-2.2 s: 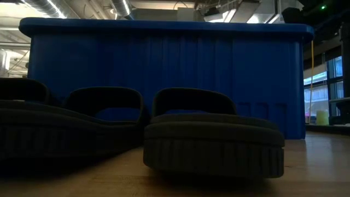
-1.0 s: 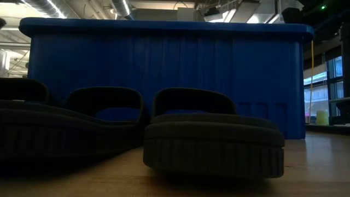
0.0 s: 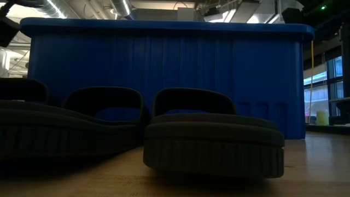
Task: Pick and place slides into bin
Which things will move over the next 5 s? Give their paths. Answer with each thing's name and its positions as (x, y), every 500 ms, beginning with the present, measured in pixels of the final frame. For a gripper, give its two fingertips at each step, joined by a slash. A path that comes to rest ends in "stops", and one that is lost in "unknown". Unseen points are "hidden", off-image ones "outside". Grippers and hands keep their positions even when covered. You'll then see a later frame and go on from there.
black slide sandal: hidden hidden hidden hidden (167, 3) (148, 8) (128, 13) hidden hidden hidden hidden
left gripper: outside outside outside outside outside outside (140, 12)/(152, 13) (136, 29)/(148, 29) (132, 45)/(143, 45) (139, 53)/(151, 53) (153, 55)/(166, 55)

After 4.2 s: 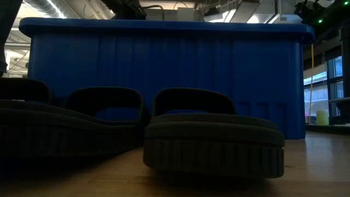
left gripper: (130, 52)/(141, 52) (145, 54)/(157, 54) (159, 56)/(173, 56) (174, 57)/(189, 57) (182, 54)/(202, 54) (183, 54)/(209, 54) (187, 57)/(213, 57) (194, 64)/(218, 64) (200, 71)/(221, 71) (202, 71)/(221, 71) (206, 63)/(223, 63)

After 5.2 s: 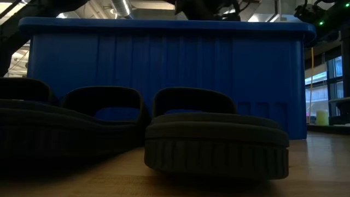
blue plastic bin: (167, 79) (168, 79) (168, 79) (168, 79) (170, 79) (173, 79) (174, 79) stops
black slide sandal: (213, 135) (213, 135) (213, 135) (213, 135) (213, 135) (212, 135) (216, 137) (221, 139) (223, 140) (224, 141) (226, 141)
left gripper: (208, 60)/(224, 60) (189, 67)/(205, 67) (170, 73)/(186, 73) (150, 79)/(167, 79) (153, 79)/(169, 79) (155, 79)/(172, 79) (155, 79)/(171, 79) (153, 79)/(170, 79) (155, 75)/(172, 73) (157, 72)/(175, 68) (157, 69)/(176, 63)

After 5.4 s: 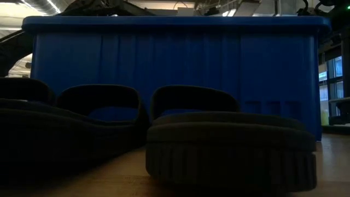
black slide sandal: (226, 141) (243, 146) stops
black slide sandal: (70, 129) (63, 138) stops
black slide sandal: (26, 112) (15, 112) stops
left gripper: (150, 71)/(170, 66) (142, 71)/(161, 66) (139, 69)/(158, 65) (136, 67)/(155, 64) (134, 62)/(153, 60) (132, 45)/(152, 44) (131, 27)/(150, 27) outside outside outside outside

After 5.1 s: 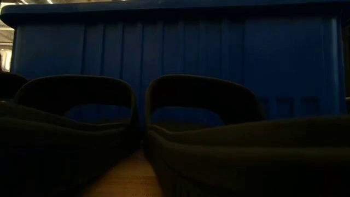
black slide sandal: (244, 146) (244, 146) (244, 146) (244, 146) (244, 146) (244, 146) (244, 146) (244, 146) (245, 146) (250, 147) (254, 147)
black slide sandal: (62, 139) (62, 139) (62, 139) (62, 139) (62, 139) (62, 139) (62, 139) (62, 139) (65, 139) (77, 138) (89, 137)
black slide sandal: (13, 112) (13, 112) (13, 112) (13, 112) (13, 112) (13, 112) (13, 112) (13, 112) (13, 107) (15, 82) (16, 57)

